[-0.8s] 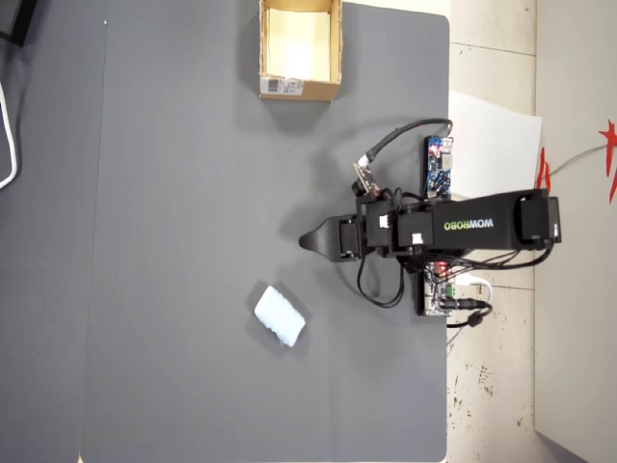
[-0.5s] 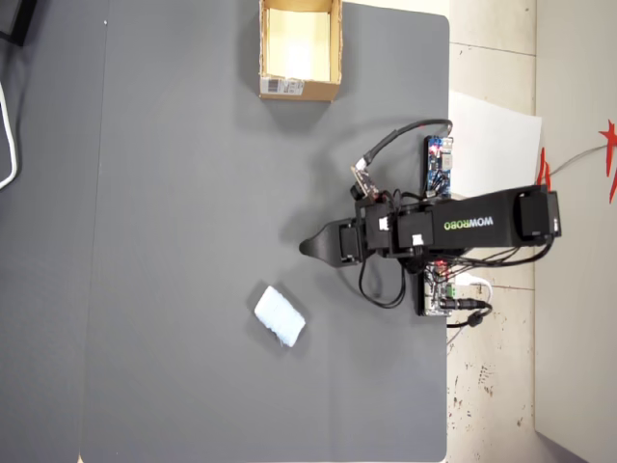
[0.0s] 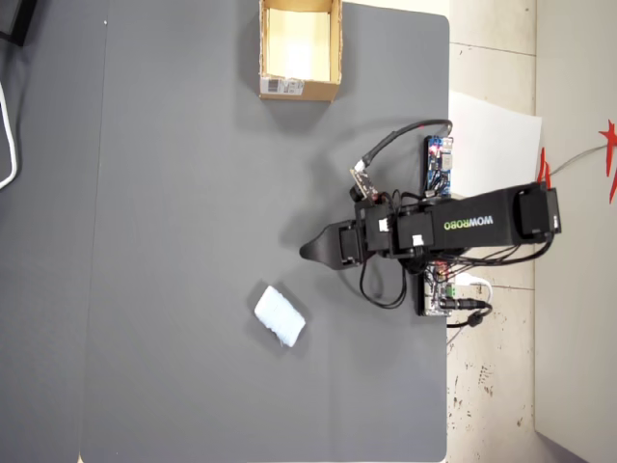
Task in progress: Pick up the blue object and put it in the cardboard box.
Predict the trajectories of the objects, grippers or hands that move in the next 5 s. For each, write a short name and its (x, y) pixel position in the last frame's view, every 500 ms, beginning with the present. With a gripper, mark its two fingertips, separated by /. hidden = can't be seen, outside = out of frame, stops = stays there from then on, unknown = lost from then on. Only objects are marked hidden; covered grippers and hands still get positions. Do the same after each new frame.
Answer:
light blue sponge: (280, 315) (280, 315) (280, 315) (280, 315) (280, 315) (280, 312) (284, 270) (288, 217) (291, 118) (298, 35) (318, 23)
black robot gripper: (300, 252)/(304, 251) (303, 271)/(312, 256) (300, 292)/(316, 264) (289, 315)/(310, 277) (276, 337)/(292, 295) (275, 327)/(286, 303) (276, 282)/(286, 269) (279, 223)/(286, 222) (285, 109)/(291, 119) (291, 16)/(295, 38) (298, 4)/(301, 47)

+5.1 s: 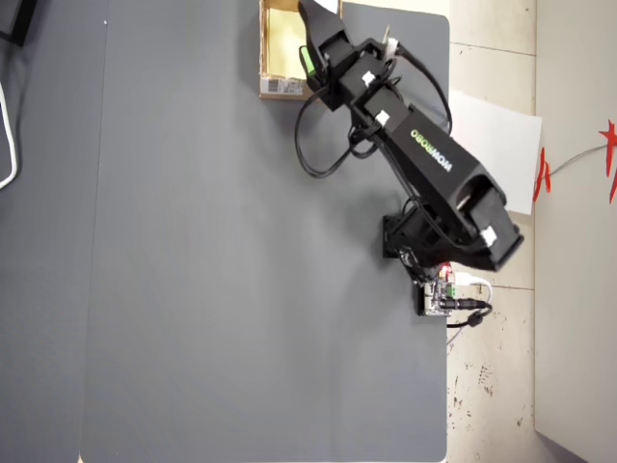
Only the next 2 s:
black robot gripper: (300, 2)/(303, 48) (266, 118)/(272, 122) (286, 207)/(291, 207) (300, 214)/(304, 214) (301, 211)/(304, 212)

